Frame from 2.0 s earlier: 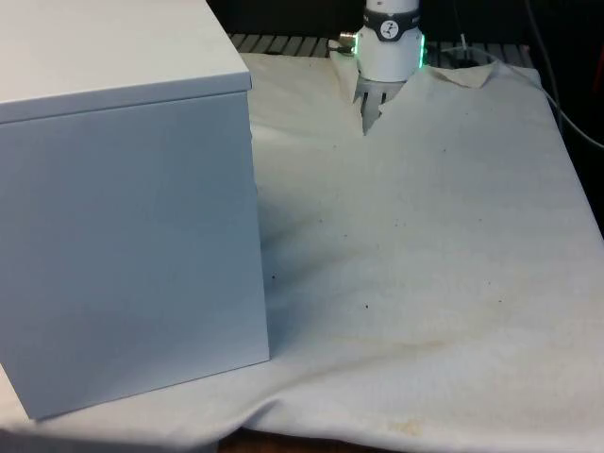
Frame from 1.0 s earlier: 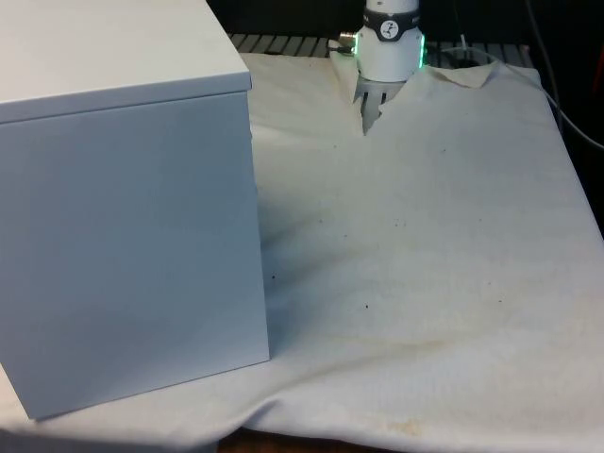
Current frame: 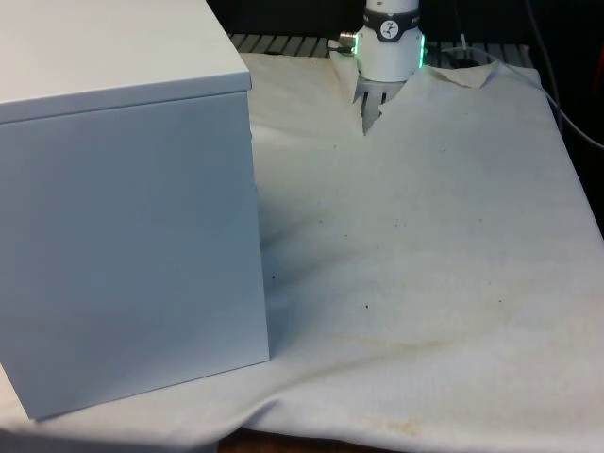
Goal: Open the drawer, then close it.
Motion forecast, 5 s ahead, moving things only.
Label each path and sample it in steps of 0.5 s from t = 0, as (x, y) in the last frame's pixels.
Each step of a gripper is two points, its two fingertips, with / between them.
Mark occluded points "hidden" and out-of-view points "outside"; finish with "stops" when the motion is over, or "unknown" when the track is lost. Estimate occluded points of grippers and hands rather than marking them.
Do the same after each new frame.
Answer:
black robot gripper: outside outside (396, 9)/(320, 4) (387, 14)/(312, 9) (373, 23)/(300, 13) (358, 39)/(284, 22) (352, 50)/(280, 27) (344, 61)/(272, 32) (329, 71)/(257, 37) (314, 79)/(240, 43) (296, 87)/(233, 53)

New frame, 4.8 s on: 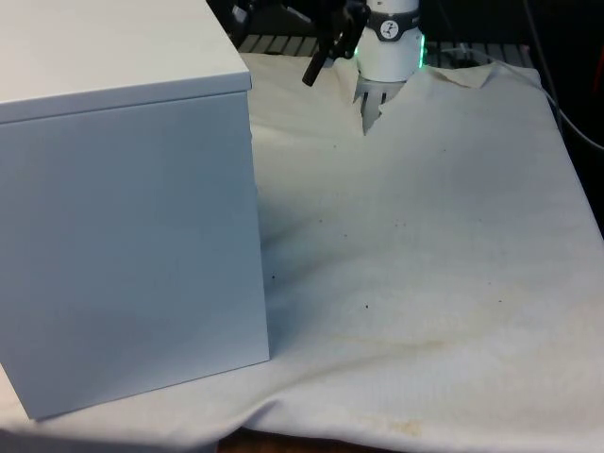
white drawer: (153, 83) (153, 83) (155, 83) (165, 81) (197, 74) (240, 73) (275, 72) (307, 69) (312, 70) (316, 76) (315, 98)
black robot gripper: (307, 84)/(232, 47) (280, 93)/(233, 62) (256, 81)/(237, 64) (258, 74)/(246, 60) (290, 60)/(278, 46) (331, 59)/(320, 44) (367, 57)/(356, 43) (397, 54)/(386, 42) (404, 55)/(391, 43) (413, 59)/(394, 43) (436, 72)/(387, 39)

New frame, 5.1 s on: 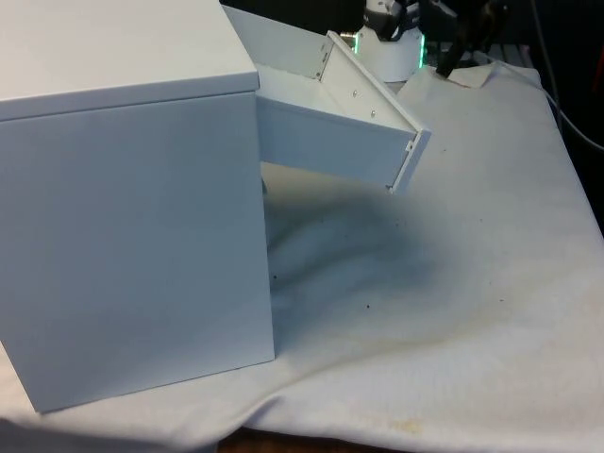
white drawer: (315, 102) (315, 102) (315, 102) (315, 102) (315, 102) (315, 102) (315, 102) (314, 102) (299, 92) (281, 81) (264, 71)
black robot gripper: (441, 75)/(385, 38) (461, 83)/(412, 40) (478, 91)/(435, 42) (480, 93)/(448, 50) (468, 90)/(450, 64) (455, 93)/(449, 83) (426, 115)/(421, 107) (396, 113)/(391, 105) (379, 97)/(374, 89) (365, 79)/(361, 71) (350, 59)/(346, 51)

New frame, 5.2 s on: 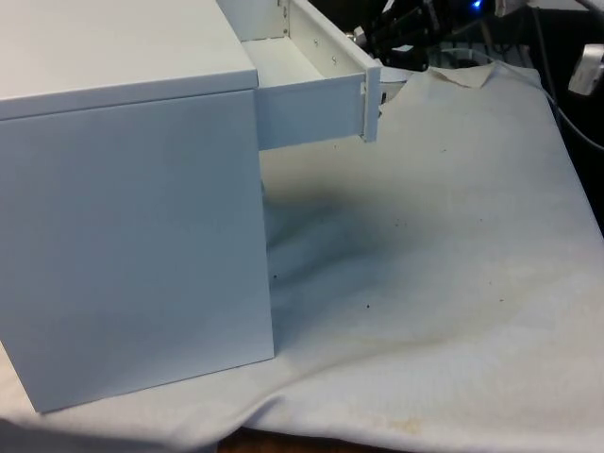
white drawer: (259, 69) (231, 71) (209, 76) (184, 78) (168, 80) (163, 80) stops
black robot gripper: (343, 50)/(339, 42) (318, 51)/(315, 43) (291, 62)/(288, 55) (267, 69)/(265, 61) (253, 74)/(250, 67) (252, 75)/(249, 67) (257, 74)/(255, 66) (277, 59)/(274, 51) (308, 36)/(306, 29) (339, 19)/(337, 12) (356, 11)/(353, 5)

